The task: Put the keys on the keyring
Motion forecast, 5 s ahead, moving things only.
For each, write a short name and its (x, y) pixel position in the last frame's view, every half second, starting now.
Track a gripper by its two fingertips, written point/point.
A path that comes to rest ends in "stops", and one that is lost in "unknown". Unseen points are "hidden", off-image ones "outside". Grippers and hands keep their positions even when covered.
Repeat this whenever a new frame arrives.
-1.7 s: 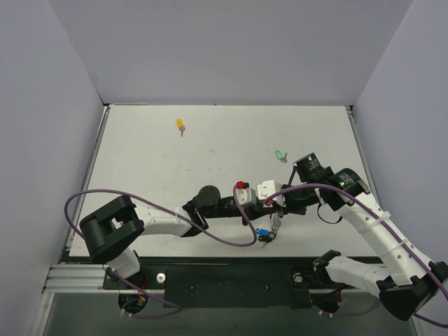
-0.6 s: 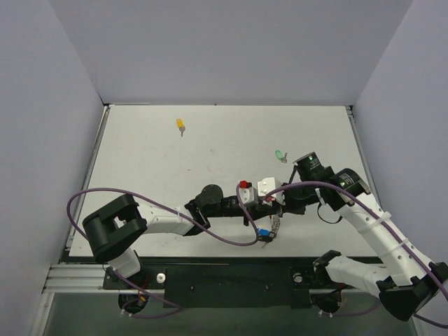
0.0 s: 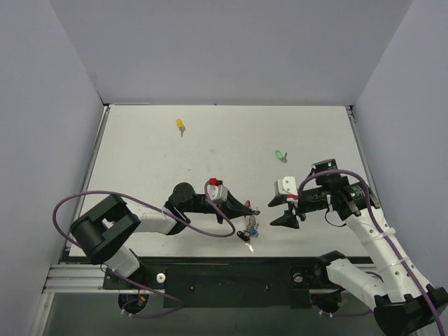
robot's left gripper: (253, 213)/(253, 213) (250, 214)/(250, 214) (249, 214)/(249, 214) (247, 212)/(247, 212) (246, 212)/(246, 212) (246, 212)/(246, 212) (246, 213)/(246, 213) (246, 213)/(246, 213) (245, 216)/(245, 216) stops
robot's right gripper: (270, 222)/(268, 206) (260, 225)/(256, 209) (251, 214)/(250, 208) (250, 213)/(249, 207) (254, 218)/(253, 212) (254, 218)/(253, 211) (250, 208)/(250, 205) (251, 213)/(250, 205) (250, 215)/(249, 210) (249, 220)/(248, 214) (249, 219)/(248, 215)

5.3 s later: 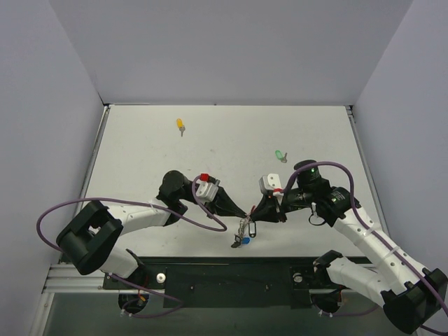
keyring with tagged keys: (245, 228) (246, 224) (246, 223) (246, 223) (246, 223) (249, 223) (255, 224) (260, 224) stops
robot's left gripper: (246, 216)/(246, 216) (246, 214)/(246, 214) (247, 212)/(247, 212) (247, 211)/(247, 211) (247, 210)/(247, 210) (248, 205)/(248, 208) (247, 194)/(248, 202) (255, 196)/(257, 211) (262, 202)/(263, 211) (265, 202)/(265, 208) (266, 205)/(266, 208)
robot's right gripper: (250, 219)/(249, 216) (255, 212)/(255, 204) (249, 212)/(248, 204) (249, 213)/(248, 207) (248, 212)/(248, 209) (251, 209)/(251, 206) (261, 210)/(261, 207) (267, 209)/(267, 207) stops

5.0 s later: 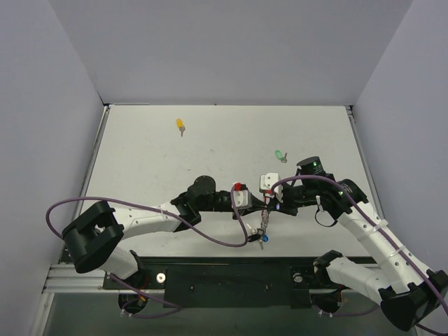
keyring with tagged keys: (262, 223) (263, 223) (255, 214) (252, 216) (250, 218) (248, 217) (248, 216) (246, 218) (247, 218) (247, 212) (247, 214)
robot's left gripper: (266, 205)/(266, 208) (267, 208)/(267, 208) (256, 199)/(256, 199) (253, 198)/(253, 198) (250, 201)/(250, 201) (250, 203)/(250, 203) (249, 201)/(249, 201) (248, 202)/(248, 202) (248, 203)/(248, 203) (248, 197)/(248, 197) (247, 198)/(247, 198)
robot's right gripper: (267, 209)/(267, 207) (268, 209)/(268, 207) (265, 207)/(267, 195) (258, 193)/(260, 182) (259, 209)/(258, 200) (255, 209)/(254, 203) (254, 207)/(254, 204) (255, 207)/(255, 205) (257, 216)/(257, 213) (256, 208)/(256, 197) (253, 204)/(253, 199)

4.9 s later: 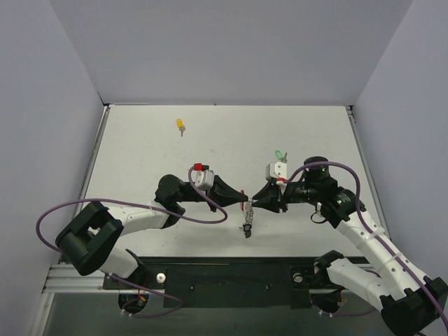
keyring with tagged keys: (247, 213) (247, 214) (247, 215) (247, 219) (247, 220) (247, 220) (247, 219) (252, 221) (256, 223) stops
robot's left gripper: (247, 198)/(247, 198) (248, 198)/(248, 198) (249, 199)/(249, 199) (248, 202)/(248, 202) (248, 202)/(248, 202) (248, 202)/(248, 202) (248, 202)/(248, 202) (245, 195)/(245, 203) (255, 198)/(256, 213) (262, 203)/(262, 211) (265, 204)/(265, 210)
robot's right gripper: (252, 203)/(252, 198) (252, 206)/(252, 203) (253, 206)/(253, 203) (252, 204)/(252, 196) (250, 205)/(250, 199) (250, 206)/(251, 202) (250, 205)/(250, 202) (259, 209)/(259, 207) (267, 209)/(267, 207) stops

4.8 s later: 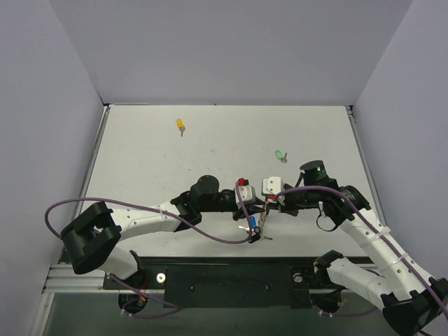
keyring with tagged keys: (259, 223) (259, 223) (253, 220) (248, 222) (245, 220) (242, 220) (242, 217) (242, 210) stops
robot's left gripper: (264, 204)/(265, 210) (265, 204)/(266, 207) (255, 204)/(255, 204) (244, 205)/(244, 205) (244, 206)/(244, 206) (245, 203)/(245, 203) (245, 201)/(245, 201) (247, 193)/(247, 193) (246, 194)/(246, 194) stops
robot's right gripper: (268, 207)/(268, 204) (267, 207)/(267, 204) (266, 209)/(268, 194) (251, 210)/(252, 194) (251, 209)/(251, 200) (249, 209)/(249, 205) (248, 206)/(248, 204) (247, 202)/(247, 199) (255, 203)/(256, 197) (251, 207)/(252, 199) (249, 208)/(250, 201)

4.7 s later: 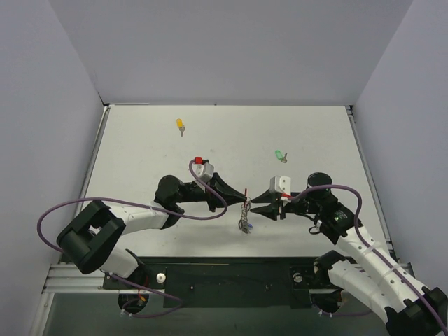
keyring with tagged keys: (245, 213) (241, 212) (240, 212) (247, 209) (243, 192) (238, 175) (198, 155) (173, 156) (157, 164) (145, 170) (145, 171)
robot's left gripper: (246, 198)/(246, 198) (247, 197)/(247, 197) (247, 198)/(247, 198) (243, 197)/(243, 197) (241, 174)/(241, 174) (239, 155)/(239, 155) (194, 133)/(194, 133) (145, 163)/(145, 163) (133, 180)/(141, 174) (135, 150)/(151, 144) (145, 143)/(164, 144)
robot's right gripper: (250, 208)/(251, 201) (248, 206)/(248, 202) (247, 202)/(247, 199) (253, 202)/(254, 197) (262, 196)/(266, 185) (293, 176)/(305, 167) (309, 177)/(324, 170) (297, 192)/(309, 186) (295, 193)/(307, 185) (307, 182)/(327, 173) (323, 161)/(351, 167)

